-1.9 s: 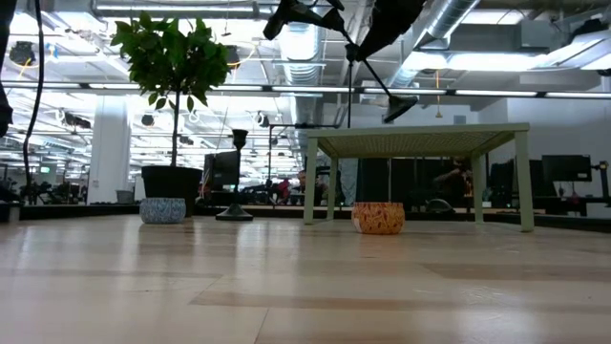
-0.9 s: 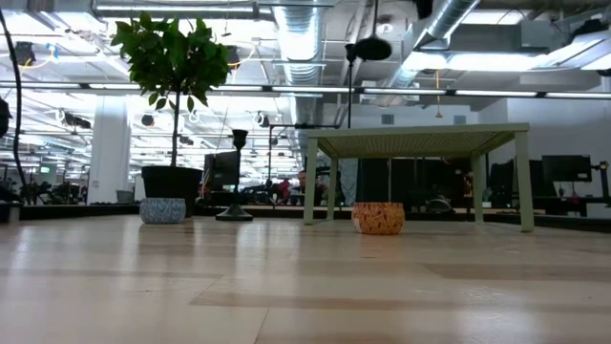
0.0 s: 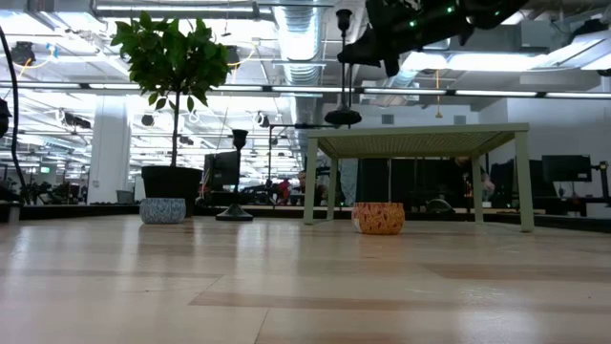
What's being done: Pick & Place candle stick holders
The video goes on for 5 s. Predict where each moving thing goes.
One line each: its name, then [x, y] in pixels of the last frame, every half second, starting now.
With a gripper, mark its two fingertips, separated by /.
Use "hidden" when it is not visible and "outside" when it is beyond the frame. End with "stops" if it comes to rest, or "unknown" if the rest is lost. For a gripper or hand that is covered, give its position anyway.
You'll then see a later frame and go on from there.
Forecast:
black candlestick holder: [344, 69] [347, 80] stops
right gripper: [338, 56]/[342, 59] [341, 72]/[345, 75] [342, 73]/[346, 76] [342, 72]/[345, 75] [342, 74]/[346, 77] [341, 72]/[345, 75] [340, 70]/[344, 73] [341, 71]/[345, 75] [342, 72]/[348, 78] [405, 46]/[406, 55] [519, 19]/[539, 25]

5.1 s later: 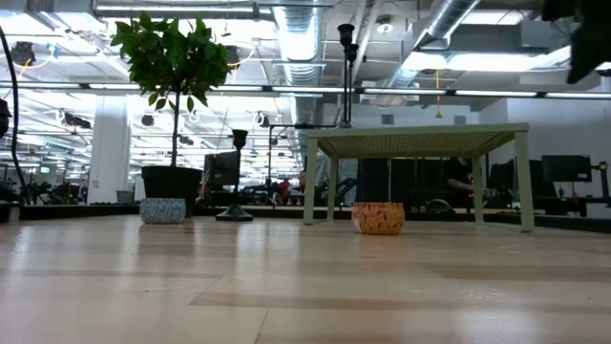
black candlestick holder: hidden hidden hidden hidden hidden hidden hidden hidden [457, 13] [423, 54] [390, 89]
right gripper: [543, 13]/[569, 19] outside outside outside outside outside outside outside outside [420, 40]/[426, 42] [384, 86]/[390, 86]

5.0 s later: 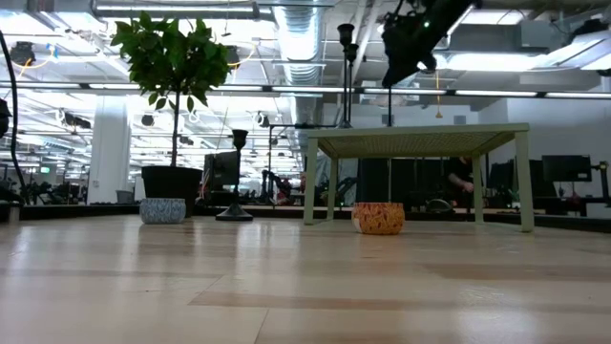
left gripper: outside outside outside outside outside outside [245, 53]/[263, 47] [228, 103]/[250, 102] [233, 123]/[253, 123] [239, 131]/[254, 128] [245, 140]/[254, 134]
right gripper: [384, 86]/[390, 86] [379, 97]/[386, 97] [378, 97]/[385, 97] [378, 97]/[385, 98] [379, 87]/[389, 92] [404, 52]/[415, 59] [429, 32]/[439, 41] [432, 36]/[442, 44] stops

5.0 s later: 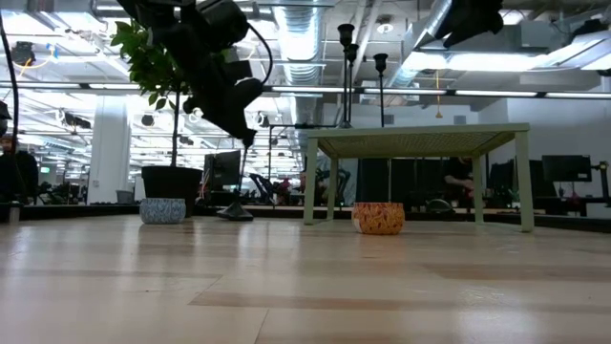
black candlestick holder: [241, 176] [237, 177] [236, 177] [236, 177] [236, 177] [236, 177] [236, 177] [236, 177] [237, 176] [243, 162] [257, 121]
left gripper: [245, 140]/[254, 134] [248, 115]/[252, 111] [251, 87]/[262, 82] [240, 109]/[256, 108] [235, 107]/[253, 106] [233, 127]/[251, 126] [235, 139]/[250, 135] [236, 144]/[247, 140] [239, 143]/[247, 139] [244, 129]/[252, 124] [249, 85]/[255, 78]
right gripper: [434, 38]/[445, 48] [437, 38]/[446, 47] [436, 35]/[445, 44] [436, 35]/[445, 44] [440, 39]/[448, 47] [440, 39]/[448, 48] [440, 39]/[448, 48] [440, 39]/[448, 48] [440, 39]/[448, 48] [439, 37]/[446, 46] [422, 24]/[426, 29]

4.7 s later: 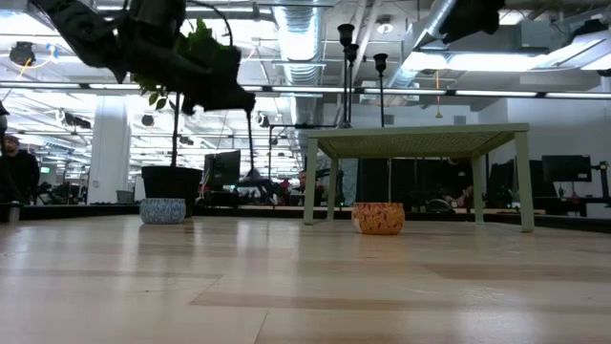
black candlestick holder: [251, 142] [261, 107] [269, 73] [273, 49] [273, 48] [274, 45] [293, 28] [355, 5] [413, 27] [401, 63] [393, 77]
left gripper: [247, 109]/[254, 102] [251, 69]/[256, 62] [254, 32]/[258, 24] [252, 10]/[258, 3] [252, 9]/[258, 2] [249, 7]/[260, 1] [246, 7]/[259, 1] [242, 10]/[254, 3] stops
right gripper: [438, 32]/[443, 43] [411, 18]/[414, 19] [372, 7]/[376, 0] [300, 13]/[304, 2] [264, 30]/[262, 3] [258, 29]/[257, 14] [277, 17]/[277, 13] [346, 0]/[348, 0] [404, 12]/[409, 15] [391, 51]/[396, 55] [382, 68]/[386, 71]

